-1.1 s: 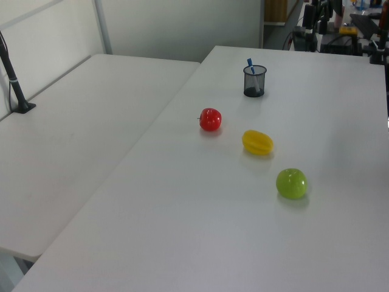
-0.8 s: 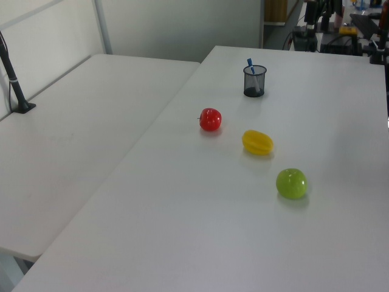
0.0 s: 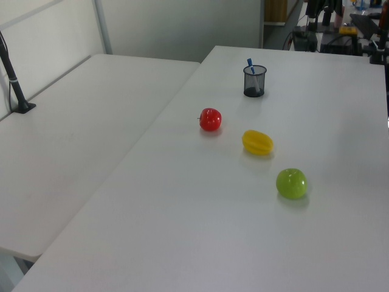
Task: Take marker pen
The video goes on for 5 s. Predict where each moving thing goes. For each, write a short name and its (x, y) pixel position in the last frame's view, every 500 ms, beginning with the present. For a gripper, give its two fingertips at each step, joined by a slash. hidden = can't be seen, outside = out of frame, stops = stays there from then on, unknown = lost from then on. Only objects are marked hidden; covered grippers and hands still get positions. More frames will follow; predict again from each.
blue and white marker pen: (254, 76) (254, 76) (254, 76) (254, 76) (254, 76) (254, 76) (255, 75) (252, 66) (250, 30) (248, 47) (253, 99)
gripper: (324, 25)/(311, 30) (309, 11)/(293, 14) (279, 39)/(262, 42) (264, 45)/(249, 47) (258, 52)/(247, 55) (255, 57)/(247, 59) (252, 60)/(249, 61) (250, 54)/(247, 54) (249, 8)/(247, 9) (244, 25)/(241, 25) (242, 84)/(239, 85)

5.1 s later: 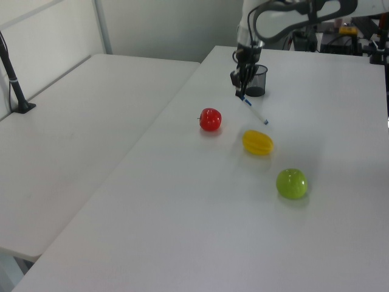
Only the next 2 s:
blue and white marker pen: (254, 110) (259, 130) (259, 137) stops
gripper: (241, 93)/(239, 94) (243, 117)/(241, 119) (244, 124)/(239, 131) (243, 89)/(232, 99) (281, 49)/(269, 58)

